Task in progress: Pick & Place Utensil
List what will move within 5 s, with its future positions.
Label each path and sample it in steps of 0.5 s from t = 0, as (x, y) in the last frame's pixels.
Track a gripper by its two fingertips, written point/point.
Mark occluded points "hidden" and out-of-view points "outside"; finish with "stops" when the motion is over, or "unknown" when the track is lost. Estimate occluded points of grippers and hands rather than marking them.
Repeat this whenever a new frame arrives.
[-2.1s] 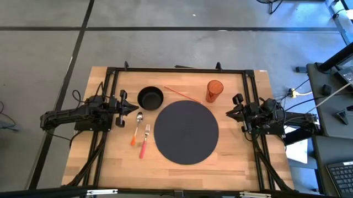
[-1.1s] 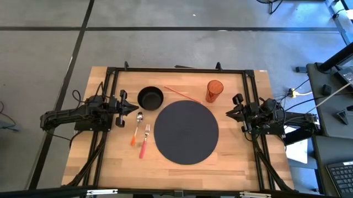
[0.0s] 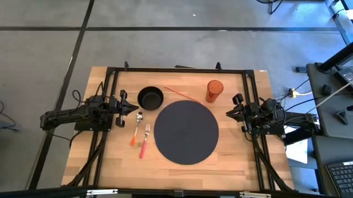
black bowl: (150, 98) (150, 98) (150, 98) (150, 98) (150, 98) (150, 98) (150, 98) (151, 97) (151, 97) (154, 95) (157, 96)
robot's left gripper: (139, 107)/(139, 107) (138, 107)/(138, 107) (138, 102)/(138, 102) (142, 96)/(142, 96) (156, 99)/(156, 101) (155, 104)/(157, 111) (154, 102)/(156, 110) (154, 103)/(156, 111) (155, 109)/(155, 109) (156, 110)/(156, 110) (158, 109)/(158, 109)

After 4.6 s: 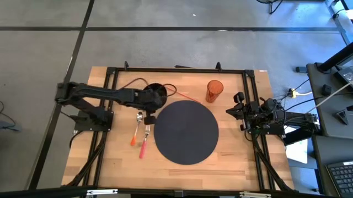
black bowl: (154, 95) (158, 96) (162, 98) (165, 99) (173, 109) (181, 119) (188, 129) stops
robot's left gripper: (157, 109)/(157, 109) (157, 110)/(157, 110) (152, 108)/(152, 108) (168, 115)/(168, 115) (180, 133)/(180, 134) (184, 141)/(183, 141) (182, 143)/(182, 143) (183, 143)/(182, 143) (184, 143)/(182, 146) (175, 143)/(173, 147) (156, 103)/(156, 103)

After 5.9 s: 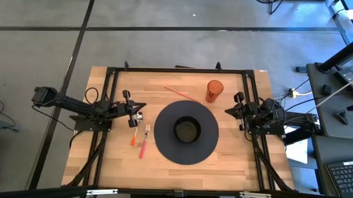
robot's right gripper: (225, 112)/(225, 112) (220, 93)/(220, 92) (210, 92)/(210, 89) (213, 98)/(213, 89) (212, 97)/(212, 89) (212, 96)/(212, 92) (215, 93)/(215, 92) (213, 107)/(213, 107) (212, 120)/(212, 119) (212, 122)/(212, 121) (214, 124)/(212, 119)

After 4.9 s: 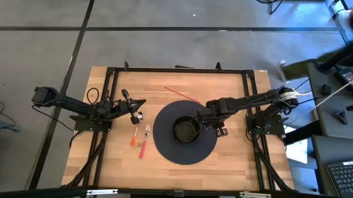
thin red straw: (183, 95) (183, 95) (183, 95) (183, 95) (183, 95) (183, 95) (183, 95) (183, 95) (183, 94) (181, 91) (179, 86)
robot's right gripper: (213, 124)/(212, 119) (210, 121)/(208, 115) (199, 88)/(201, 81) (179, 84)/(179, 80) (173, 82)/(174, 79) (171, 87)/(173, 83) (174, 92)/(176, 88) (176, 93)/(177, 88) (176, 95)/(177, 90) (176, 92)/(176, 91) (169, 80)/(169, 80)

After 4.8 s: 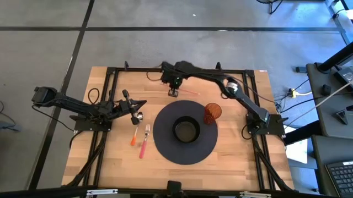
thin red straw: (180, 89) (178, 82) (189, 86) (207, 101) (210, 107) (209, 110) (208, 111) stops
robot's right gripper: (172, 86)/(172, 86) (171, 74)/(171, 74) (189, 82)/(189, 82) (210, 98)/(210, 98) (210, 102)/(210, 102) (209, 105)/(209, 105) (209, 108)/(209, 108) (209, 111)/(209, 108) (215, 106)/(215, 101) (243, 113)/(243, 113) (234, 118)/(234, 118)

